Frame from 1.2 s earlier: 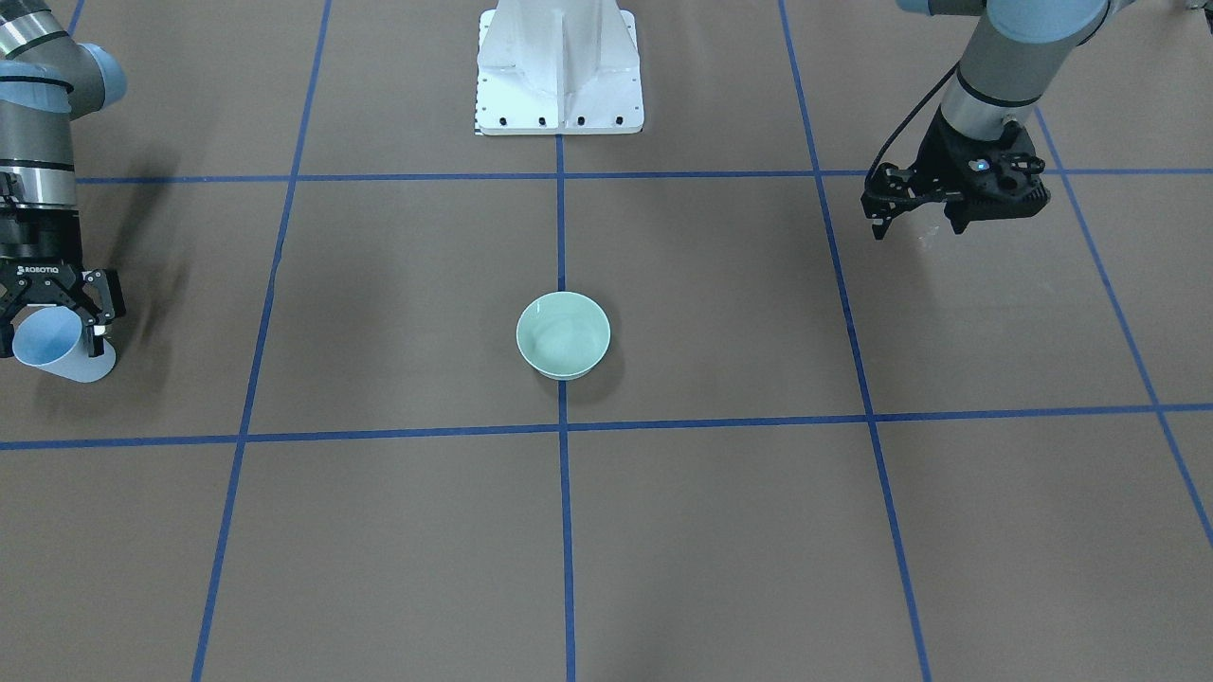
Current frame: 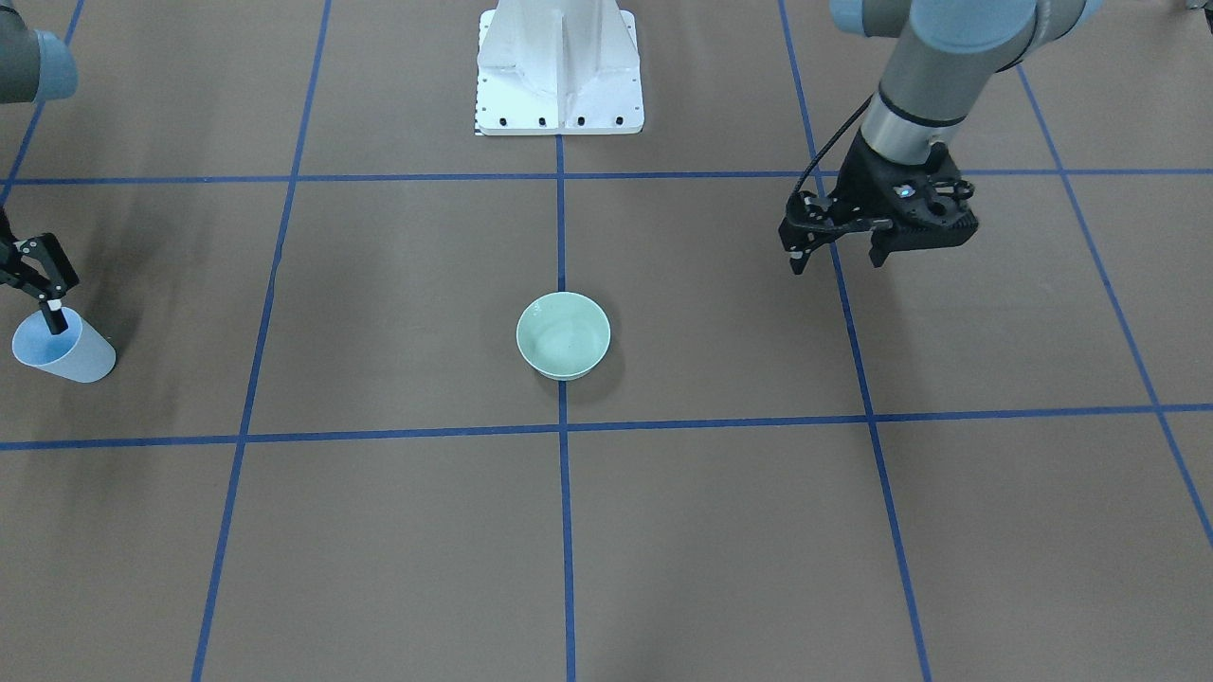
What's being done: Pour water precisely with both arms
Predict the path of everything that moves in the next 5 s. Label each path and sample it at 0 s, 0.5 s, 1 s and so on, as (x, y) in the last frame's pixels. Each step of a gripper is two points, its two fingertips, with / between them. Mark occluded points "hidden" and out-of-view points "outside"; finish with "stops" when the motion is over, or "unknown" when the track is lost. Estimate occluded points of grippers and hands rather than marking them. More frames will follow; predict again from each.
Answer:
pale green bowl: (563, 335) (563, 335) (563, 335) (564, 335) (599, 337) (633, 338) (719, 320) (838, 289) (935, 263) stops
robot's left gripper: (867, 263)/(794, 269) (713, 310)/(643, 320) (651, 336)/(588, 344) (635, 325)/(576, 331) (610, 329)/(594, 331) (625, 334)/(624, 334) (802, 311)/(801, 311) (919, 275)/(918, 275) (974, 255)/(972, 255) (1013, 250)/(983, 254) (1118, 249)/(1055, 252)
robot's right gripper: (56, 335)/outside outside outside outside outside outside outside outside outside outside outside

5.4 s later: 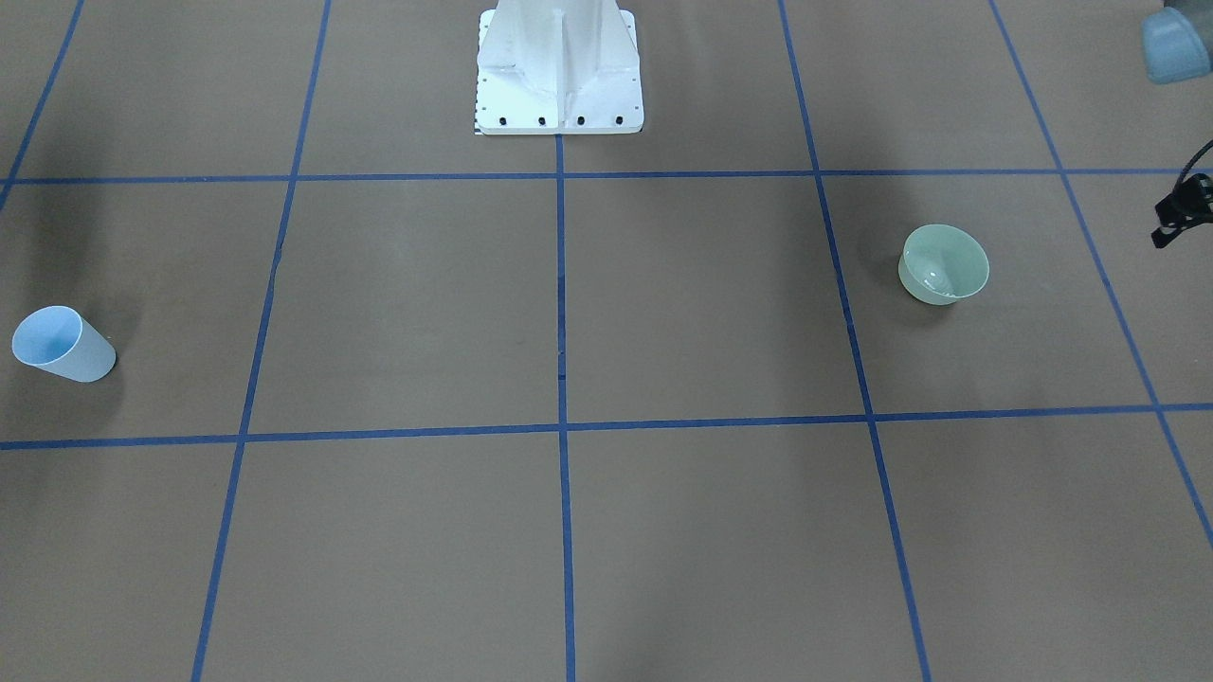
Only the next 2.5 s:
robot's left gripper: outside/(1158, 243) outside outside outside stops

